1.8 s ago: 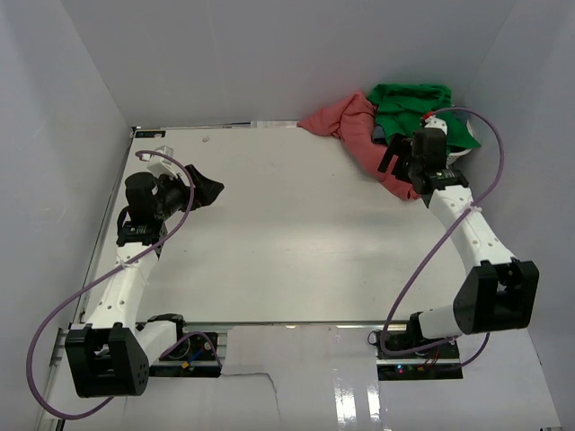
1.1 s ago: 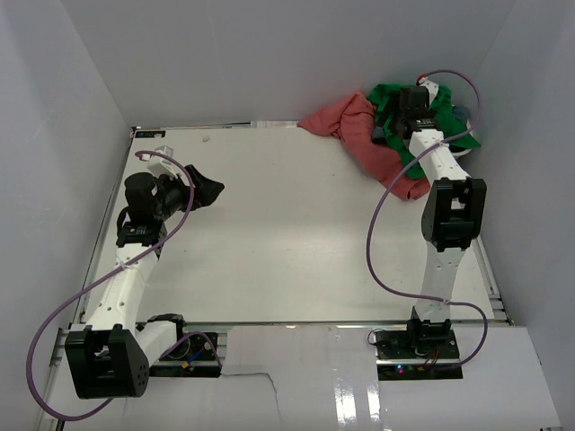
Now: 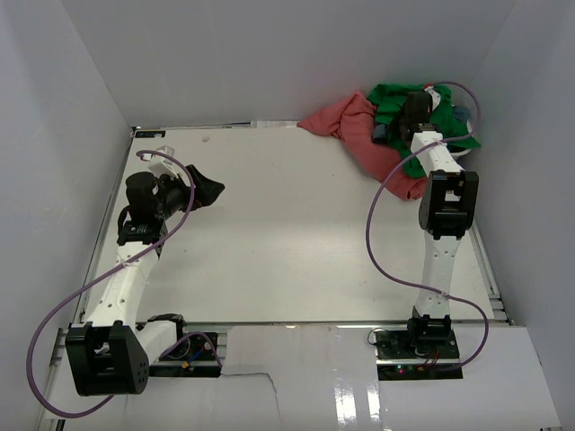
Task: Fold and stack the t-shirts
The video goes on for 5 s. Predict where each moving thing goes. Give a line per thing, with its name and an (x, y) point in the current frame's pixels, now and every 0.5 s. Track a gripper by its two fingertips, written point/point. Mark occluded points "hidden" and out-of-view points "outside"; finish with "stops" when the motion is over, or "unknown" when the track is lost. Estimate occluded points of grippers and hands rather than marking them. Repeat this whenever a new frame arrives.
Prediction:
green t-shirt: (417, 121) (417, 120) (366, 143) (328, 209) (328, 280) (339, 272) stops
robot's left gripper: (202, 190)/(223, 185) (202, 190)/(223, 185) (202, 190)/(223, 185) (201, 189)/(223, 185) (201, 189)/(222, 185) (202, 190)/(223, 186) (220, 211)/(242, 206) (223, 230)/(244, 220) stops
robot's right gripper: (392, 127)/(398, 131) (392, 120)/(392, 120) (352, 80)/(352, 80) (351, 161)/(351, 161) (392, 228)/(392, 228) (411, 208)/(411, 208) (388, 202)/(419, 208) (370, 257)/(396, 267) (381, 264)/(403, 275) (392, 269)/(411, 280) (394, 275)/(408, 283)

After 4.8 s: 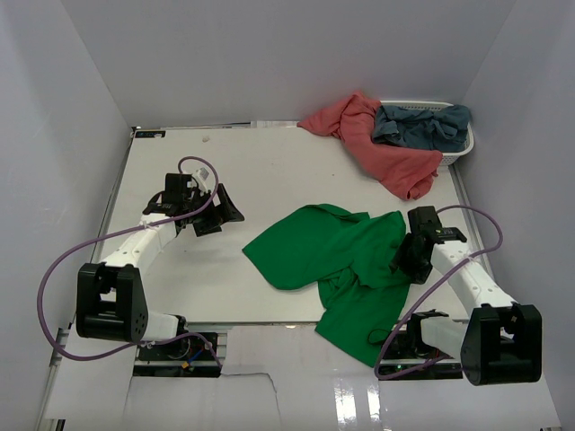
green t-shirt: (343, 270) (343, 270) (343, 270) (343, 270) (343, 270) (343, 270) (343, 270) (342, 266) (322, 238) (305, 219) (288, 257)
robot's left gripper: (222, 228)/(243, 218) (222, 228)/(243, 218) (222, 230)/(243, 220) (232, 240)/(251, 228) (233, 248)/(252, 237) (239, 251)/(255, 241) (247, 250)/(255, 246) (252, 233)/(252, 233) (185, 162)/(185, 162) (166, 145)/(166, 145) (179, 212)/(179, 212)
robot's right gripper: (395, 272)/(409, 280) (395, 279)/(406, 285) (400, 281)/(400, 281) (401, 260)/(401, 260) (401, 257)/(401, 257) (401, 257)/(401, 257) (401, 257)/(401, 257) (400, 230)/(400, 230) (378, 168)/(378, 168) (353, 138)/(353, 138) (367, 220)/(367, 220)

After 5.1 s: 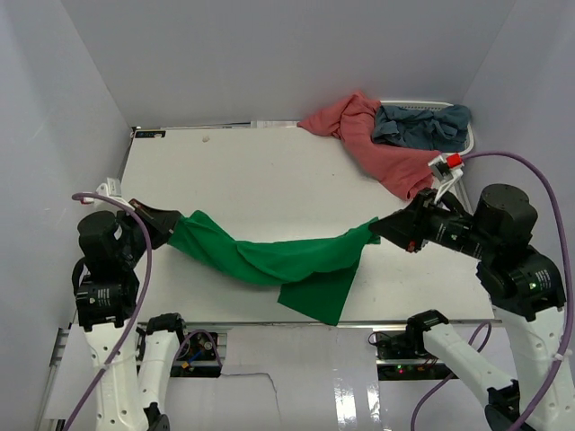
green t-shirt: (286, 261) (287, 268) (298, 208) (269, 127) (288, 215) (288, 218) (284, 181) (283, 170) (317, 222) (321, 245) (311, 253)
robot's left gripper: (178, 211)/(178, 211) (193, 228)/(193, 228) (210, 148)/(210, 148) (158, 100)/(158, 100) (206, 219)/(206, 219) (201, 201)/(201, 201) (174, 129)/(174, 129) (166, 128)/(166, 128) (150, 154)/(150, 154) (96, 138)/(96, 138) (143, 165)/(143, 165)
robot's right gripper: (368, 221)/(368, 221) (350, 234)/(350, 234) (346, 111)/(346, 111) (392, 88)/(392, 88) (351, 209)/(351, 209) (364, 195)/(364, 195) (391, 124)/(391, 124) (403, 115)/(403, 115) (486, 165)/(486, 165) (549, 147)/(549, 147) (471, 152)/(471, 152)

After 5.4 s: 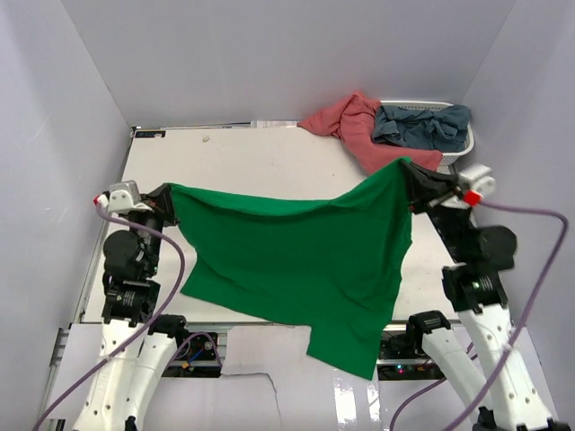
green t-shirt: (304, 260) (298, 254) (293, 247) (288, 238) (285, 235) stops
robot's left gripper: (167, 183)/(167, 183) (191, 183)/(191, 183) (205, 168)/(205, 168) (186, 163)/(186, 163) (183, 165)/(183, 165) (185, 165)/(185, 165) (183, 169)/(183, 169) (180, 168)/(180, 168) (179, 169)/(179, 169) (178, 178)/(178, 178) (177, 178)/(177, 178)
robot's right gripper: (402, 157)/(402, 157) (360, 151)/(360, 151) (339, 132)/(339, 132) (346, 131)/(346, 131) (339, 137)/(339, 137) (336, 150)/(336, 150) (339, 146)/(339, 146) (342, 144)/(342, 144) (347, 142)/(347, 142) (353, 144)/(353, 144) (356, 152)/(356, 152)

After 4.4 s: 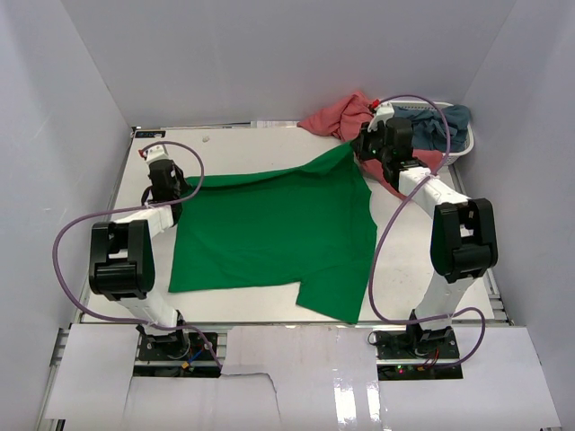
robot's left gripper: (178, 178)/(178, 178) (177, 178)/(177, 178) (176, 177)/(176, 177) (178, 187)/(178, 187) (179, 203)/(179, 203) (180, 215)/(180, 215) (169, 214)/(180, 208) (169, 191)/(181, 184) (175, 191)/(187, 184) (178, 181)/(190, 176) (182, 186)/(193, 181)
robot's right gripper: (353, 143)/(353, 143) (355, 151)/(355, 151) (358, 157)/(358, 157) (360, 174)/(360, 174) (358, 197)/(358, 197) (360, 203)/(360, 203) (356, 207)/(370, 205) (349, 178)/(364, 176) (346, 167)/(353, 167) (358, 177)/(358, 177) (360, 181)/(361, 181)

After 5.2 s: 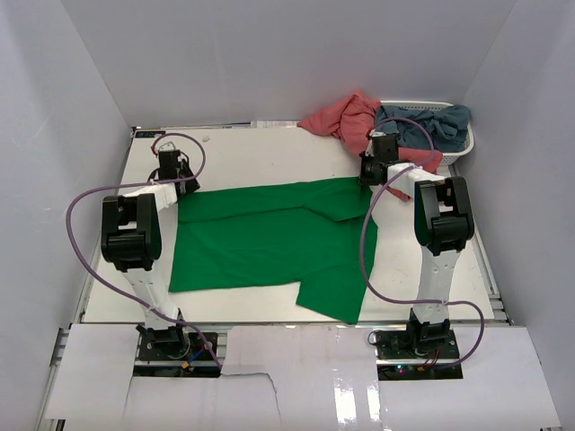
green t-shirt: (282, 242) (282, 242) (282, 242) (282, 242) (282, 239) (280, 224) stops
robot's left gripper: (184, 190)/(194, 185) (185, 191)/(194, 186) (180, 179)/(184, 177) (184, 195)/(187, 194) (188, 195)/(190, 195) (189, 182)/(190, 181) (186, 157)/(188, 155) (257, 139)/(259, 139) (290, 166)/(292, 165) (299, 171)/(300, 170) (302, 175)/(303, 174)
robot's right gripper: (360, 180)/(361, 181) (361, 180)/(362, 180) (360, 181)/(362, 181) (359, 180)/(361, 180) (357, 178)/(359, 178) (353, 166)/(355, 166) (346, 137)/(355, 137) (335, 170)/(344, 170) (331, 203)/(340, 207) (326, 206)/(337, 212) (323, 204)/(334, 210)

